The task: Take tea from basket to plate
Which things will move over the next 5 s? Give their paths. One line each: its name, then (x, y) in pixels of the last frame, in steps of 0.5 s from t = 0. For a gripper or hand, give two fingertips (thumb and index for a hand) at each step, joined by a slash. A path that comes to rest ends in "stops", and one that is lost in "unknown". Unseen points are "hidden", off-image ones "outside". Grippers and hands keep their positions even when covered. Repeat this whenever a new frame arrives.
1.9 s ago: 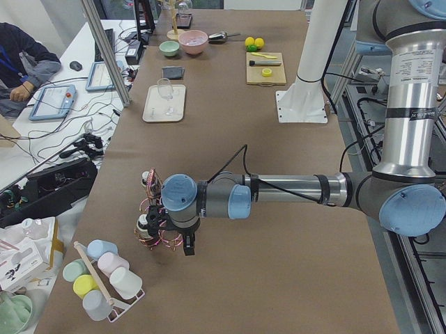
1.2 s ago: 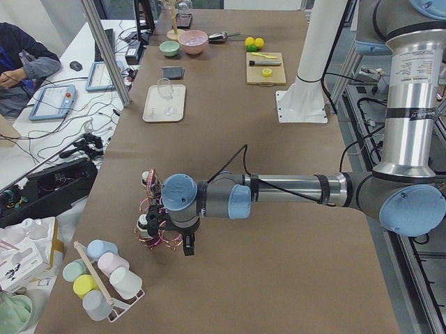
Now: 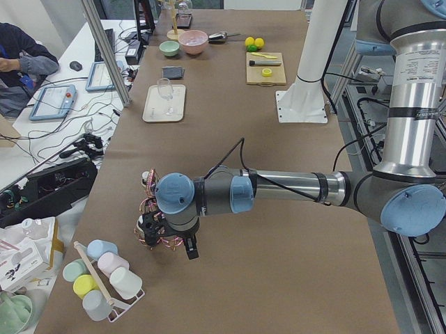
seated person's hand: outside outside (1, 71)/(1, 78) (7, 81)/(7, 88) (13, 91)/(13, 97) stops
robot's left gripper: (192, 251)/(187, 224) (185, 245)/(179, 218) (173, 235)/(162, 210) (165, 213)/(139, 203) (151, 203)/(120, 203) (147, 189)/(120, 188) (153, 177)/(127, 179) (156, 175)/(133, 178) (168, 176)/(146, 178) (175, 183)/(153, 185) (175, 188)/(152, 189)

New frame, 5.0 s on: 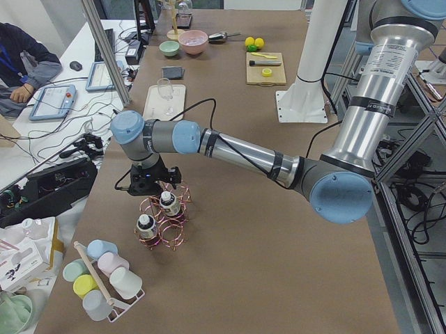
copper wire basket: (163, 212) (163, 212) (163, 212) (163, 212) (165, 210) (165, 205) (162, 191) (159, 176) (174, 155) (190, 134) (198, 110)
white-capped tea bottle: hidden hidden hidden (153, 187) (154, 186) (153, 182) (150, 168) (148, 151) (165, 132) (182, 112) (189, 90)
white-capped tea bottle: (148, 230) (148, 230) (148, 230) (148, 230) (150, 227) (150, 223) (144, 206) (138, 188) (154, 165) (170, 142) (184, 120)
white-capped tea bottle: (171, 206) (171, 206) (171, 206) (171, 206) (172, 202) (172, 198) (169, 184) (166, 168) (181, 148) (195, 128) (205, 104)
robot's left gripper: (175, 188)/(152, 189) (165, 189)/(142, 191) (160, 186)/(138, 187) (158, 184)/(139, 185) (152, 181)/(145, 181) (150, 176)/(143, 176) (143, 161)/(137, 161) (143, 140)/(137, 140) (160, 118)/(154, 117) (179, 96)/(174, 96) (193, 76)/(188, 76)
robot's right gripper: outside outside outside outside outside outside outside outside outside (224, 2)/outside (220, 14)/(213, 12)

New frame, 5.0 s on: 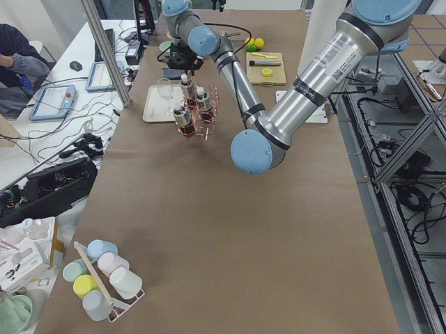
copper wire basket: (198, 110) (209, 100) (214, 96) (219, 93) (223, 89) stops
white-capped tea bottle: (189, 90) (199, 83) (204, 80) (209, 78) (214, 76) (217, 75) stops
white-capped tea bottle: (184, 120) (197, 109) (203, 105) (208, 102) (214, 98) stops
white-capped tea bottle: (205, 104) (216, 93) (221, 90) (226, 88) (231, 85) stops
robot's left gripper: (193, 76)/(188, 76) (203, 63)/(199, 63) (212, 57)/(208, 56) (221, 55)/(216, 54) (224, 56)/(219, 56) (225, 58)/(221, 57) stops
robot's right gripper: (220, 14)/(213, 12) (214, 24)/(206, 21) (210, 33)/(201, 29) (208, 33)/(199, 30) (208, 38)/(198, 35) (205, 40)/(194, 38) (202, 44)/(191, 42) (209, 50)/(198, 50) (212, 58)/(201, 57) (214, 58)/(202, 56) (218, 60)/(205, 57)

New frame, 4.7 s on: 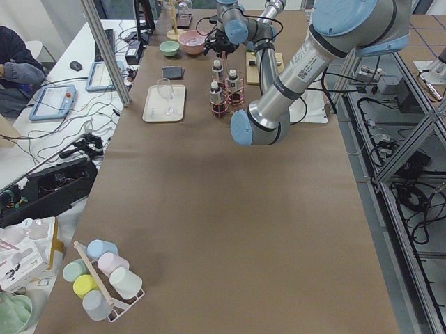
white-capped tea bottle: (218, 75) (218, 75) (219, 75) (219, 75) (218, 75) (218, 75) (219, 74) (221, 73) (223, 71) (224, 69) (225, 67)
robot's right gripper: (216, 58)/(203, 55) (219, 61)/(206, 59) (220, 64)/(208, 61) (220, 65)/(208, 62) (220, 66)/(209, 64) (218, 66)/(209, 64) (216, 66)/(211, 65) (217, 62)/(213, 61) (220, 57)/(215, 56) (222, 52)/(217, 52) (223, 49)/(218, 48)

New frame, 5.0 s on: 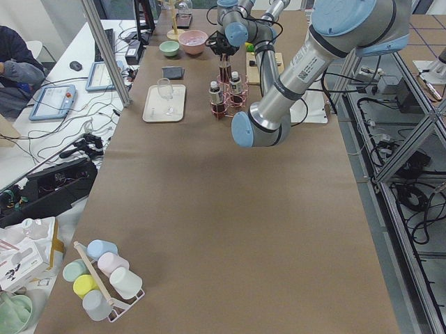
copper wire basket: (229, 90) (228, 90) (227, 90) (226, 90) (221, 90) (207, 101) (191, 113) (181, 127) (185, 149) (189, 171) (185, 182)
white-capped tea bottle: (225, 67) (219, 59) (211, 50) (199, 43) (183, 45) (176, 53) (170, 61) (165, 68) hidden hidden hidden
white-capped tea bottle: (217, 98) (217, 98) (217, 98) (216, 98) (211, 99) (194, 108) (175, 118) (161, 130) (163, 151) (165, 172) (159, 187)
white-capped tea bottle: (236, 88) (235, 87) (234, 86) (233, 86) (228, 84) (214, 95) (199, 107) (189, 122) (192, 146) (196, 170) (192, 182)
robot's left gripper: (226, 62)/(221, 61) (226, 61)/(221, 61) (226, 62)/(221, 61) (224, 62)/(220, 61) (215, 60)/(211, 59) (205, 57)/(200, 56) (190, 65)/(185, 64) (179, 88)/(174, 86) (174, 116)/(171, 112) (177, 140)/(174, 136) (176, 152)/(171, 150)
robot's right gripper: (223, 49)/(218, 48) (219, 40)/(214, 39) (210, 31)/(206, 29) (200, 24)/(196, 23) (182, 29)/(178, 27) (166, 35)/(162, 32) (159, 43)/(156, 40) (161, 56)/(158, 53) (162, 64)/(160, 62) stops

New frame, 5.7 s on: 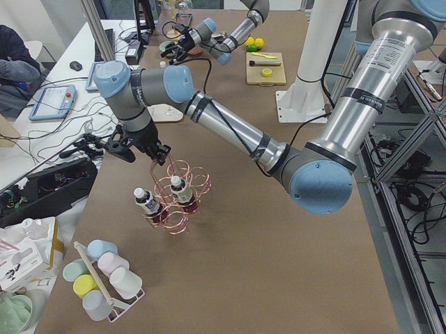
copper wire basket: (176, 196) (169, 201) (161, 206) (157, 207) (154, 207) (151, 207) (151, 205) (152, 204) stops
white-capped tea bottle: (150, 205) (141, 212) (132, 219) (129, 221) (127, 222) (125, 222) (126, 221) (127, 219) (128, 219) (130, 219) (132, 220)
white-capped tea bottle: (184, 193) (176, 199) (167, 204) (163, 204) (160, 204) (157, 203) (157, 201) (157, 200) stops
robot's left gripper: (162, 164)/(157, 161) (153, 170)/(148, 167) (144, 174)/(138, 172) (140, 179)/(133, 178) (133, 185)/(126, 185) (134, 185)/(128, 184) (135, 184)/(129, 182) (134, 176)/(128, 175) (135, 172)/(128, 171) (143, 169)/(119, 167) (148, 163)/(122, 161)
robot's right gripper: (168, 63)/(160, 56) (173, 41)/(165, 34) (190, 26)/(185, 20) (208, 18)/(205, 13) (215, 9)/(216, 3) (225, 3)/outside (227, 7)/(229, 3) stops

